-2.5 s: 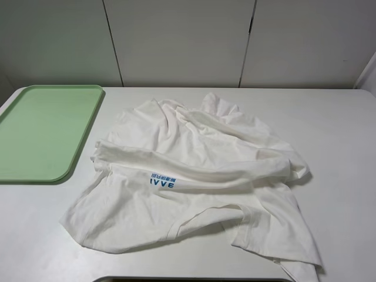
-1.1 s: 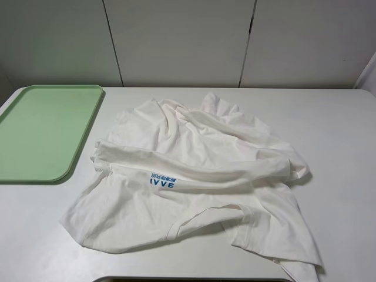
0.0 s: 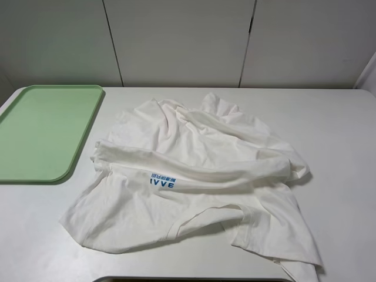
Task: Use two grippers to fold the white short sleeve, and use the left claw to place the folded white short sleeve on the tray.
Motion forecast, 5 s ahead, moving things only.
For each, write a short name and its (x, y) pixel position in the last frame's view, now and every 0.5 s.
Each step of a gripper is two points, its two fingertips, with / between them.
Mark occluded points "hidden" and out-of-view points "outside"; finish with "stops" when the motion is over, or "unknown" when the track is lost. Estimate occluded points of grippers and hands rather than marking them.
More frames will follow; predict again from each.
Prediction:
left gripper: outside outside (16, 163)/(16, 160) (69, 135)/(70, 132) (88, 146)/(95, 143) (82, 143)/(102, 143) (83, 145)/(103, 146) (89, 158)/(106, 158) (91, 157)/(109, 157) (96, 155)/(113, 155) (112, 151)/(126, 156)
right gripper: outside (367, 208)/(367, 203) (330, 130)/(329, 126) (291, 131)/(290, 128) (280, 157)/(283, 154) (267, 181)/(280, 175) (277, 188)/(284, 184) (287, 185)/(279, 176) (287, 185)/(280, 175) (287, 185)/(281, 176) (288, 187)/(282, 178)

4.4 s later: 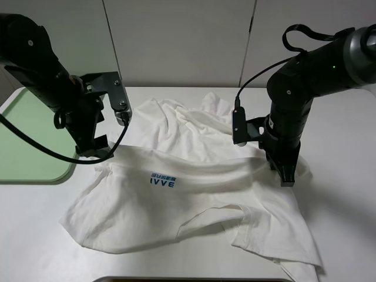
white short-sleeve shirt: (194, 179) (194, 179) (194, 179) (194, 179) (199, 169) (200, 144) (202, 120) (204, 106) (207, 127) (201, 128) (197, 132)
left gripper: (92, 156)/(110, 156) (111, 151)/(126, 154) (113, 155)/(126, 164) (114, 157)/(117, 158) (113, 128)/(116, 127) outside outside outside outside outside (87, 80)/(92, 77)
right gripper: (287, 185)/(281, 175) (288, 187)/(282, 177) (286, 189)/(281, 180) (284, 189)/(282, 184) (289, 169)/(287, 165) outside outside outside outside outside (303, 73)/(301, 70)

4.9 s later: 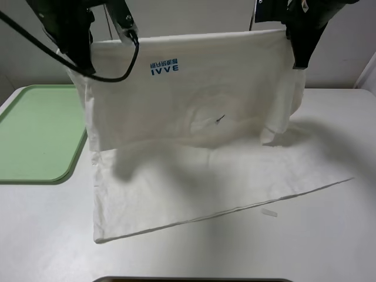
white short-sleeve shirt: (197, 129) (201, 144) (205, 159) (207, 168) (207, 171) (208, 174) stops
left gripper: (88, 73)/(92, 72) (79, 112)/(94, 104) (70, 151)/(95, 136) (62, 179)/(95, 160) (49, 178)/(76, 169) (36, 177)/(57, 178) outside outside outside outside outside
right gripper: (300, 68)/(298, 65) (319, 101)/(316, 98) (338, 135)/(334, 131) (350, 161)/(345, 157) (355, 164)/(344, 160) (360, 166)/(343, 163) (355, 130)/(344, 128) (347, 80)/(348, 78) (353, 69)/(353, 65) (349, 69)/(349, 65) (344, 69)/(344, 65)

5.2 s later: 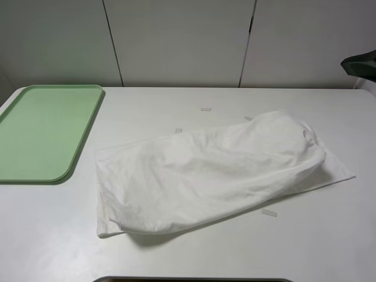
right gripper: (343, 69)/(343, 65) (343, 69)/(343, 65) (341, 69)/(341, 65) (329, 70)/(328, 66) (303, 89)/(302, 85) (291, 123)/(291, 119) (270, 120)/(273, 116) (281, 108)/(296, 103) (288, 112)/(307, 106) (292, 126)/(310, 120) (296, 138)/(313, 134)

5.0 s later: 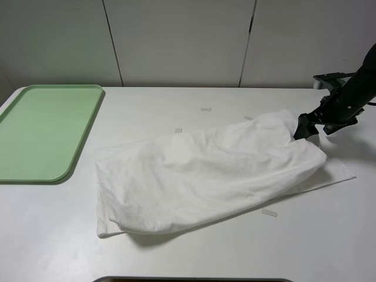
white short-sleeve shirt: (209, 175) (210, 175) (210, 175) (208, 175) (200, 175) (190, 177) (183, 180) (180, 181) stops
right gripper: (295, 138)/(314, 133) (296, 141)/(309, 137) (297, 144)/(304, 142) (292, 142)/(296, 141) (274, 135)/(277, 134) (248, 140)/(251, 139) (217, 145)/(229, 143) (187, 145)/(212, 143) (180, 147)/(206, 140) (202, 136)/(227, 126) (185, 140)/(209, 130)

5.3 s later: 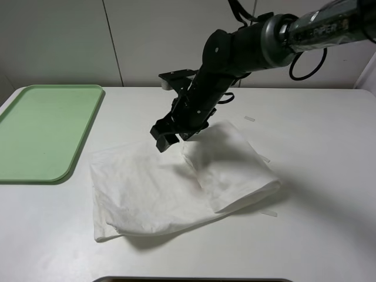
right gripper: (160, 150)/(184, 139) (161, 129)/(185, 114) (232, 87)/(263, 70) outside outside outside outside outside outside outside outside

